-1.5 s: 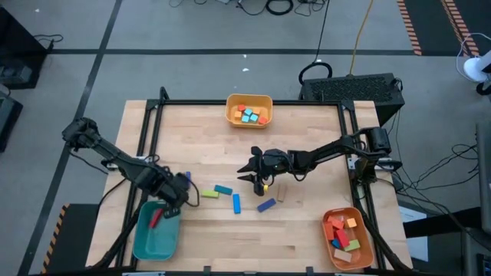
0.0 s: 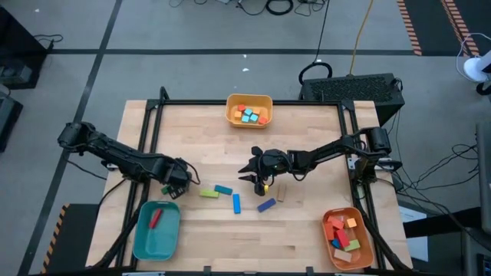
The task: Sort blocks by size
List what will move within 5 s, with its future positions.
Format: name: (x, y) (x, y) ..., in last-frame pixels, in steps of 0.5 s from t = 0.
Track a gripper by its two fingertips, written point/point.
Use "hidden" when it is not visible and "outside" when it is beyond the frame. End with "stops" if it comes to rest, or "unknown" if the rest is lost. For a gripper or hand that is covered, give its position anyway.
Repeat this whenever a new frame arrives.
long dark green block: (170, 188) hidden hidden hidden hidden hidden hidden hidden hidden hidden (162, 219)
robot's left gripper: (168, 174)/(175, 185) (172, 178)/(178, 189) (170, 180)/(175, 191) (173, 184)/(175, 190) (178, 182)/(180, 186) (177, 173)/(180, 178) (166, 202)/(168, 207) (168, 220)/(170, 225) (163, 215)/(166, 223) (161, 209)/(165, 219) (168, 199)/(173, 208)

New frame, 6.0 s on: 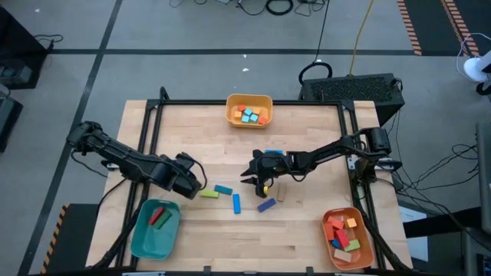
robot's left gripper: (182, 170)/(190, 177) (183, 169)/(192, 173) (184, 171)/(193, 175) (184, 173)/(193, 176) (185, 177)/(194, 180) (185, 179)/(192, 181) (188, 180)/(190, 181) (181, 182)/(184, 183) (167, 202)/(170, 204) (164, 216)/(167, 218) (164, 218)/(166, 220)
robot's right gripper: (241, 181)/(241, 177) (239, 171)/(240, 167) stops

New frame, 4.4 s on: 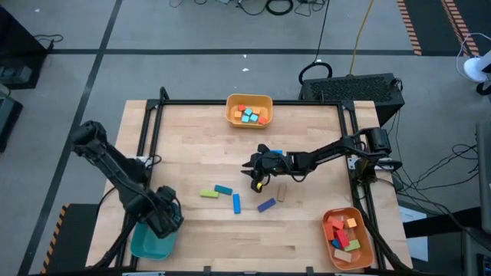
long bright blue block: (274, 153) (274, 153) (274, 153) (274, 153) (274, 153) (274, 153) hidden hidden hidden hidden (256, 177)
robot's left gripper: (164, 215)/(167, 216) (164, 218)/(166, 220) (163, 217)/(168, 220) (150, 217)/(159, 223) (155, 216)/(163, 223) (154, 219)/(161, 228) (170, 211)/(175, 221) (193, 178)/(197, 190) (207, 162)/(212, 173) (216, 163)/(220, 172) (228, 165)/(230, 174)
robot's right gripper: (241, 171)/(242, 166) (241, 171)/(242, 166) (240, 170)/(241, 165) (240, 171)/(241, 166) (244, 165)/(246, 160) (258, 158)/(259, 153) (272, 154)/(272, 149) (276, 153)/(276, 148) (278, 155)/(280, 147) (271, 159)/(272, 155) (253, 180)/(252, 177)

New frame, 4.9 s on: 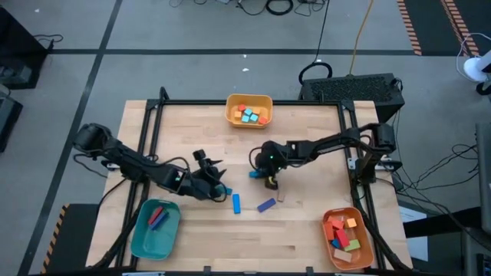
long bright blue block: (258, 174) (251, 188) (251, 189) (250, 189) (249, 189) (248, 186) (238, 180) (211, 191) (180, 214) (172, 221) (169, 224)
robot's left gripper: (223, 161)/(226, 169) (242, 180)/(240, 188) (248, 184)/(245, 191) (249, 191)/(247, 196) (249, 190)/(247, 193) (250, 188)/(249, 190) (237, 177)/(237, 180) (210, 192)/(211, 195) (176, 215)/(177, 218) (159, 219)/(159, 222) (157, 217)/(159, 223)
robot's right gripper: (256, 176)/(256, 173) (249, 191)/(248, 188) (249, 193)/(248, 189) (249, 193)/(247, 189) (249, 193)/(247, 190) (248, 194)/(246, 188) (248, 184)/(247, 173) (243, 189)/(242, 177) (237, 196)/(236, 184) (230, 200)/(229, 189) (228, 193)/(228, 181)

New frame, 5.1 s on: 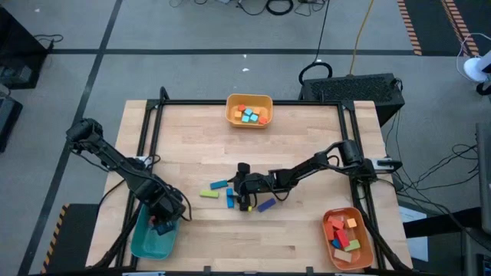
robot's left gripper: (158, 216)/(161, 224) (161, 213)/(164, 222) (177, 200)/(180, 211) (195, 175)/(199, 185) (205, 171)/(208, 182) (207, 176)/(209, 187) (209, 179)/(211, 189) (212, 180)/(214, 191) (212, 175)/(214, 189) (213, 176)/(214, 190) (215, 178)/(216, 192)
robot's right gripper: (226, 195)/(226, 183) (222, 188)/(223, 176) (219, 192)/(219, 181) (222, 185)/(223, 179) (225, 182)/(225, 179) (225, 186)/(225, 185) (225, 188)/(225, 183) (227, 190)/(228, 178) (229, 187)/(229, 183) (227, 186)/(227, 183) (225, 187)/(225, 183)

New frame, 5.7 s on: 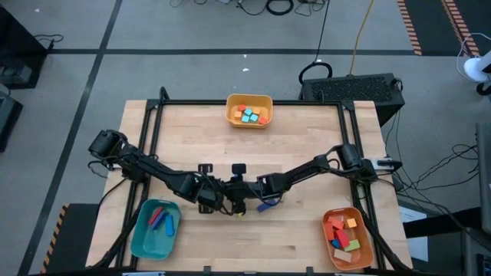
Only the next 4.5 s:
long teal block: hidden hidden (208, 178) (200, 179) hidden hidden hidden (162, 238) stops
robot's left gripper: (216, 182)/(216, 187) (211, 178)/(212, 183) (203, 178)/(204, 183) (186, 185)/(187, 191) (166, 205)/(167, 211) (153, 212)/(155, 217) (149, 215)/(154, 225) (159, 204)/(165, 218) (176, 194)/(181, 208) (187, 182)/(192, 197)
robot's right gripper: (223, 189)/(223, 185) (223, 189)/(223, 178) (227, 185)/(228, 172) (230, 183)/(230, 170) (233, 178)/(234, 166) (238, 173)/(240, 161) (239, 175)/(241, 164) (236, 178)/(238, 166) (222, 196)/(223, 183) (212, 200)/(213, 187)

